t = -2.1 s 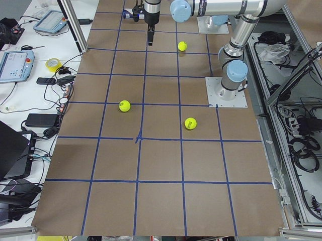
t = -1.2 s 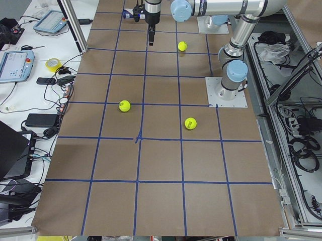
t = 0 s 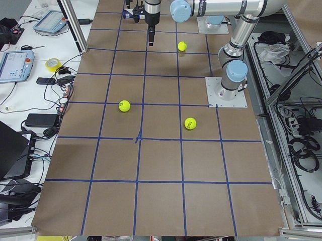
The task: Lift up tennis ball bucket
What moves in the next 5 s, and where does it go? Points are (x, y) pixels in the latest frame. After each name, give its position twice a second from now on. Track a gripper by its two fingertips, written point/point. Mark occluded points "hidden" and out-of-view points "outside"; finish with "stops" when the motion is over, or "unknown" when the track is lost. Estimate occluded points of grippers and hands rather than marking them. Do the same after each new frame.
white and blue tennis ball can: (135, 14) (135, 14) (135, 14) (135, 14) (134, 13) (134, 12) (135, 20) (135, 27) (136, 35) (140, 46) (143, 54)
robot's left gripper: (151, 46)/(152, 36) (151, 46)/(152, 35) (151, 46)/(152, 35) (151, 46)/(152, 36) (151, 46)/(152, 36) (151, 46)/(152, 36) (151, 46)/(152, 36) (150, 49)/(150, 39) (148, 55)/(147, 44) stops
robot's right gripper: (130, 7)/(132, 1) (131, 13)/(133, 7) (133, 17)/(134, 11) (133, 18)/(135, 12) (135, 18)/(135, 14) (133, 16)/(133, 13) (133, 20)/(131, 18) (137, 32)/(134, 29) (141, 41)/(136, 40) (145, 50)/(139, 48) (148, 58)/(141, 57)

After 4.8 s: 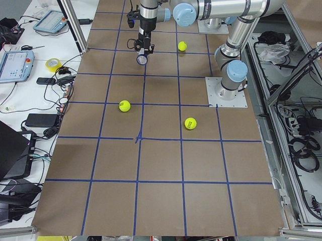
robot's left gripper: (146, 54)/(146, 44) (146, 54)/(146, 44) (146, 54)/(146, 44) (146, 55)/(147, 44) (146, 54)/(147, 42) (144, 57)/(145, 44) (137, 64)/(139, 51) (137, 68)/(138, 55) (138, 66)/(138, 53) (141, 68)/(140, 55) (142, 68)/(142, 55)
robot's right gripper: (147, 57)/(141, 56) (149, 59)/(141, 58) (149, 54)/(137, 52) (143, 40)/(131, 36) (139, 20)/(128, 15) outside outside outside outside stops

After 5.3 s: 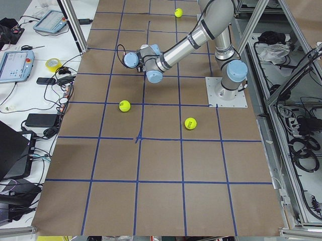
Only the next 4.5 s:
white and blue tennis ball can: (143, 59) (142, 56) (136, 54) (129, 52) (124, 51) (121, 53) (120, 55) stops
robot's left gripper: (143, 66)/(142, 57) (140, 61)/(140, 59) (129, 50)/(129, 49) (124, 44)/(124, 44) (119, 41)/(119, 41) (118, 42)/(118, 42) (119, 44)/(120, 41) (121, 43)/(124, 34) (128, 36)/(130, 27) (137, 43)/(138, 34)

